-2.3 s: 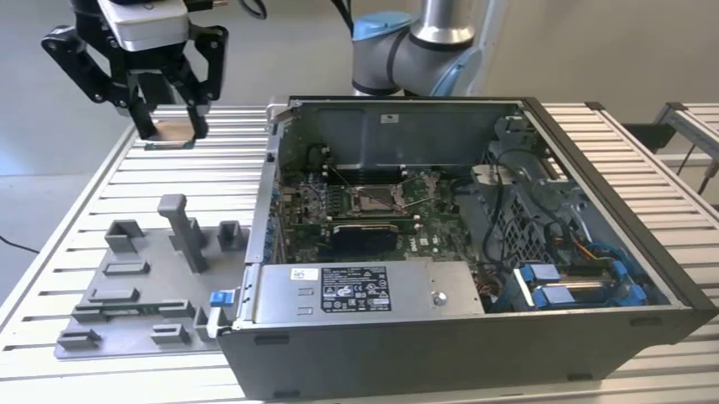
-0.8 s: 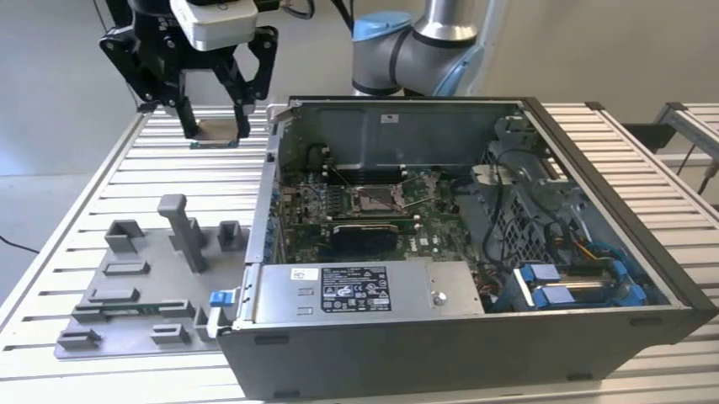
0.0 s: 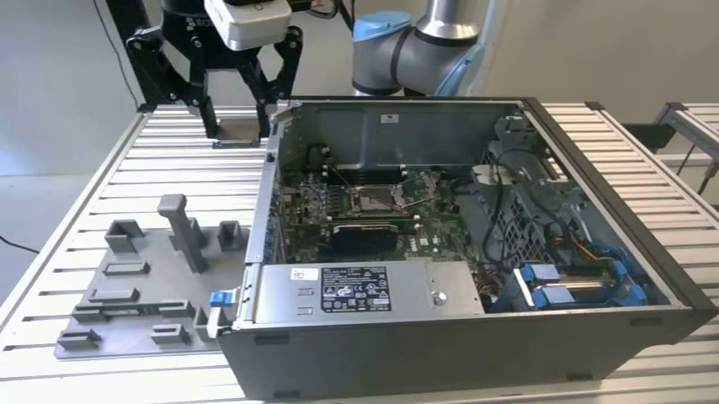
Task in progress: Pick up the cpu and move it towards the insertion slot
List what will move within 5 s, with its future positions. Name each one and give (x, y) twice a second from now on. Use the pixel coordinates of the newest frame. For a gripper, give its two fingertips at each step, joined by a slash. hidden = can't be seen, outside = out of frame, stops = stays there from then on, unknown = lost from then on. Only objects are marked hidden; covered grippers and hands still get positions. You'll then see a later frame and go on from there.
square CPU chip: (238, 132) (249, 132) (259, 132) (273, 131) (293, 131) (311, 131) (331, 131) (350, 130) (367, 129) (384, 128) (395, 128)
black two-finger gripper: (212, 134)/(265, 134) (223, 134)/(275, 134) (233, 134)/(285, 134) (247, 134)/(299, 133) (266, 134)/(318, 132) (286, 133)/(337, 132) (305, 132)/(357, 132) (324, 131)/(375, 131) (342, 131)/(392, 131) (359, 130)/(408, 130) (371, 130)/(420, 130)

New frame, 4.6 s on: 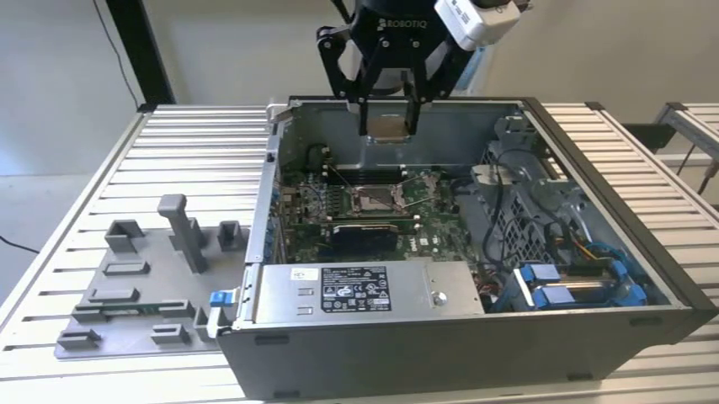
square CPU chip: (388, 128) (395, 128) (395, 128) (393, 121) (392, 115) (391, 112) (390, 108) (389, 105) (388, 102) (387, 99) (386, 96)
black two-finger gripper: (363, 130)/(411, 130) (371, 130)/(420, 130) (371, 130)/(420, 130) (370, 123)/(417, 122) (370, 118)/(415, 117) (369, 114)/(413, 113) (369, 111)/(412, 110) (369, 107)/(410, 107) (368, 104)/(409, 104) (368, 100)/(407, 100) (367, 96)/(406, 96)

